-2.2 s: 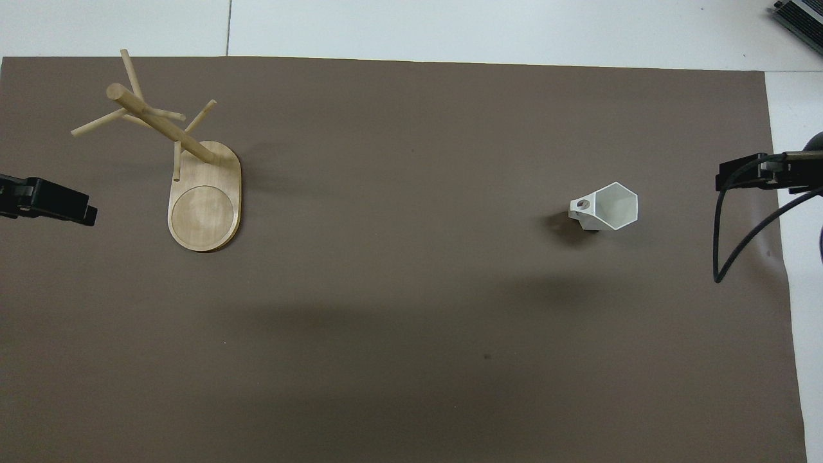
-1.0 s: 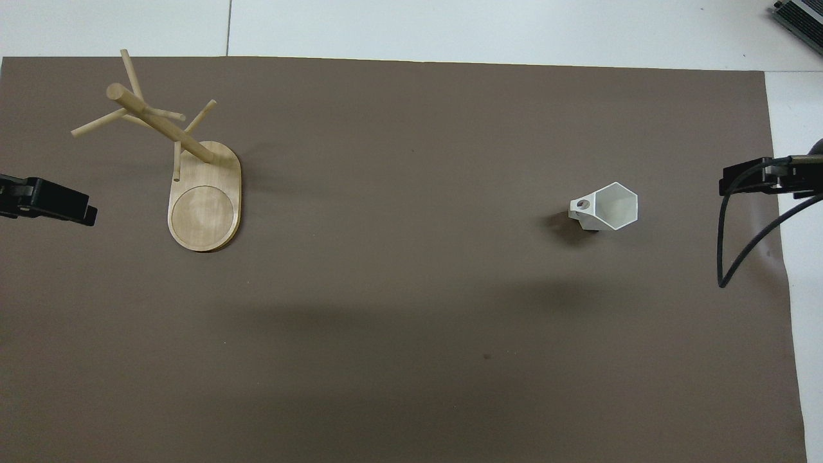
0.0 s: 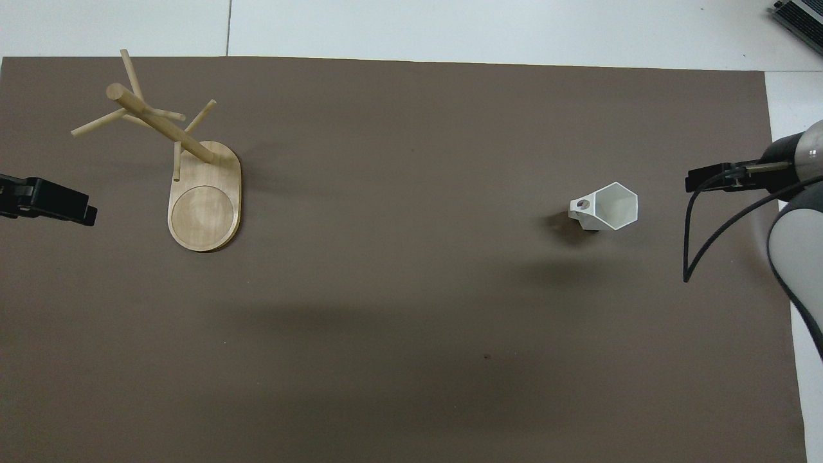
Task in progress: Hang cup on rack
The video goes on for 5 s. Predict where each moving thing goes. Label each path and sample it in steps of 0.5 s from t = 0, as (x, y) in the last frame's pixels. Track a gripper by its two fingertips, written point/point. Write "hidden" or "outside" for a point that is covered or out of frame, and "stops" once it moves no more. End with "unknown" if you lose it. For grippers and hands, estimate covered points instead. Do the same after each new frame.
white hexagonal cup: (606, 207) (606, 207) (606, 207) (606, 207) (607, 207) (610, 207) (611, 207) (620, 202) (617, 179) (554, 167) (503, 166)
robot's left gripper: (85, 213)/(12, 206) (85, 213)/(11, 206) (87, 213)/(14, 206) (87, 214)/(14, 206) (85, 213)/(12, 206) (86, 208)/(12, 203) (92, 202)/(20, 205) (119, 186)/(52, 208) (168, 161)/(116, 203) (244, 147)/(206, 205) (308, 127)/(286, 194)
robot's right gripper: (738, 183)/(679, 185) (692, 184)/(642, 183) (667, 202)/(621, 198) (657, 207)/(619, 205) (644, 207)/(625, 206) (637, 206)/(631, 206) (635, 207)/(634, 207) (659, 187)/(657, 187) (657, 175)/(655, 175) (586, 169)/(584, 169) (483, 177)/(481, 177)

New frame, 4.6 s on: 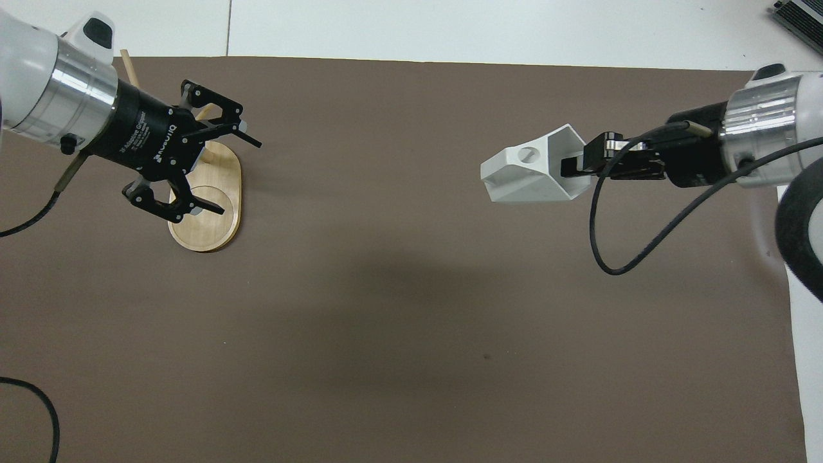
white hexagonal cup: (538, 166) (493, 166) (387, 179) (381, 177) (381, 177) (380, 177) (379, 176) (371, 170) (342, 151) (302, 130) (264, 130)
robot's left gripper: (253, 142)/(219, 203) (323, 127)/(303, 194) (353, 127)/(339, 194) (343, 130)/(341, 193) (348, 152)/(347, 212) (355, 160)/(354, 211) (356, 165)/(355, 208) (348, 158)/(348, 202) (318, 148)/(323, 189) (275, 134)/(289, 170) (238, 144)/(260, 171)
robot's right gripper: (565, 169)/(564, 168) (458, 183)/(457, 182) (410, 187)/(408, 186) (413, 185)/(411, 184) (411, 185)/(410, 185) (410, 185)/(409, 184) (411, 183)/(410, 182) (420, 186)/(401, 176) (453, 184)/(409, 161) (592, 172)/(538, 162) (706, 162)/(643, 156)

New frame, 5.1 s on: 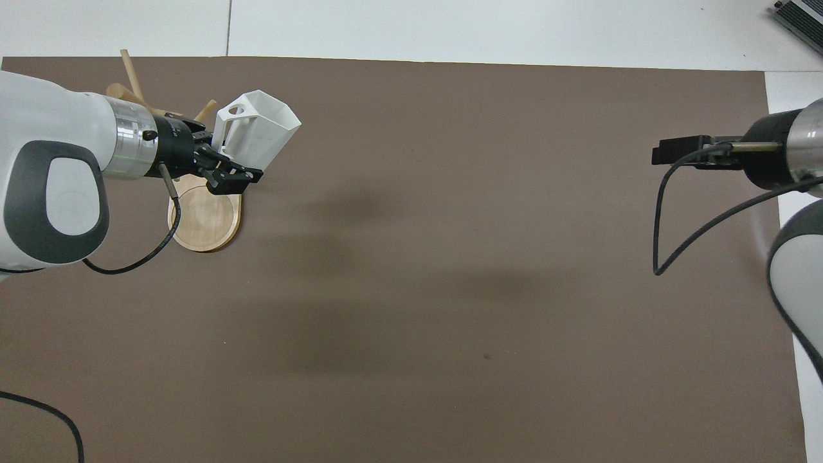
white hexagonal cup: (257, 131) (222, 123) (209, 121) (201, 120) (198, 123) (188, 138) (188, 136) (185, 126) stops
robot's left gripper: (230, 146)/(253, 171) (198, 144)/(225, 163) (184, 144)/(212, 159) (181, 149)/(211, 159) (180, 164)/(210, 171) (169, 167)/(200, 174) (147, 170)/(188, 182) (137, 178)/(179, 208) (148, 175)/(169, 232) (146, 169)/(138, 235) (138, 161)/(103, 218)
robot's right gripper: (725, 159)/(662, 155) (807, 180)/(739, 178) (821, 203)/(750, 201) stops

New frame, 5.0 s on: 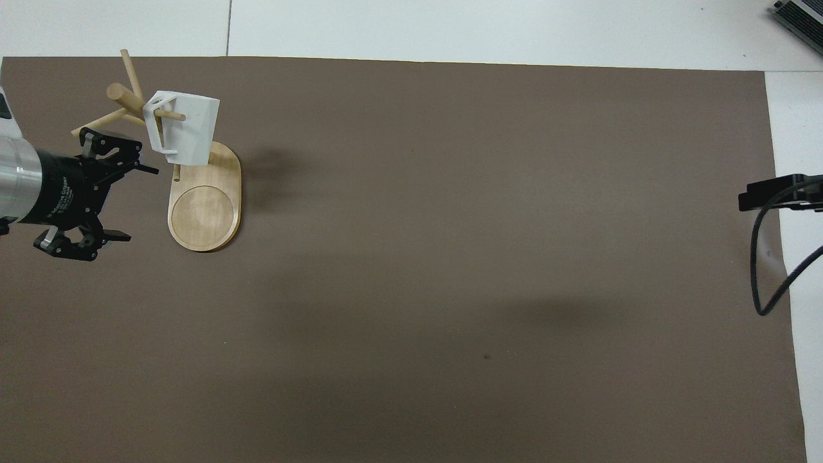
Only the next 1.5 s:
robot's left gripper: (140, 163)/(107, 221) (131, 162)/(72, 196) (104, 192)/(31, 193) (96, 200)/(23, 191)

